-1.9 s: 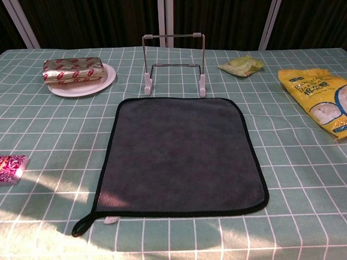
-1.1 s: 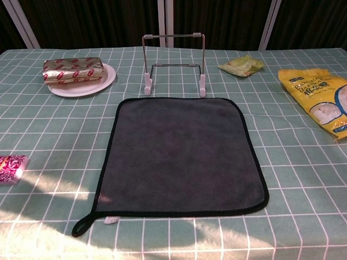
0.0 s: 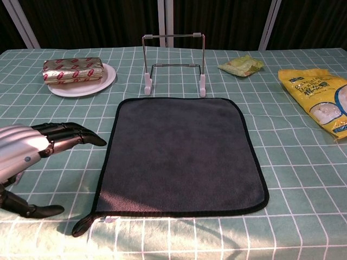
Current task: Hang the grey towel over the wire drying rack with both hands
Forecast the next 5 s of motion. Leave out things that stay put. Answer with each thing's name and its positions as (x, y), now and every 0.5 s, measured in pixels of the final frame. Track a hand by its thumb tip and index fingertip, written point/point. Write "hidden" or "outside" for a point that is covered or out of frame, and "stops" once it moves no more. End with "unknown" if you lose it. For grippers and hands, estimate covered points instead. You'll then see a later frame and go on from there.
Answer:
grey towel with blue underside: (180, 157) (180, 157) (180, 157) (180, 157) (180, 157) (181, 155) (181, 155) (184, 153) (188, 149) (191, 144) (191, 137)
left robot hand: (63, 209)/(106, 144) (86, 223)/(130, 158) (101, 227)/(142, 169) (102, 217)/(133, 176) (107, 197)/(128, 179) (115, 186)/(131, 174) (112, 185)/(119, 178) (125, 165)/(130, 160) (136, 141)/(139, 136) (144, 116)/(147, 112) (151, 100)/(154, 95)
right robot hand: outside outside outside outside outside outside outside outside (331, 203)/(300, 131) (299, 210)/(271, 136) (257, 211)/(239, 136)

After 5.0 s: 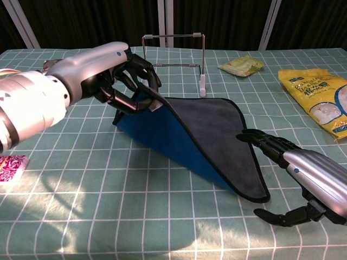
grey towel with blue underside: (191, 137) (186, 124) (186, 123) (186, 117) (189, 101) (194, 84) (190, 73) (186, 58) (183, 45) (179, 34) (172, 26)
left robot hand: (152, 99)/(155, 94) (149, 77)/(151, 71) (145, 78)/(147, 72) (139, 72)/(141, 66) (131, 53)/(130, 45) (122, 41)/(121, 33) (123, 23)/(120, 15) (118, 3)/(116, 2) outside outside outside
right robot hand: (254, 211)/(236, 136) (247, 194)/(235, 137) (255, 177)/(250, 154) (267, 148)/(265, 141) (283, 94)/(283, 86) (285, 51)/(287, 41) (271, 22)/(270, 14) (261, 3)/(261, 1) outside outside outside

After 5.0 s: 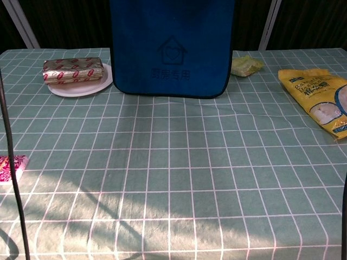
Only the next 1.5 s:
grey towel with blue underside: (172, 26) (169, 28) (171, 53) (172, 64)

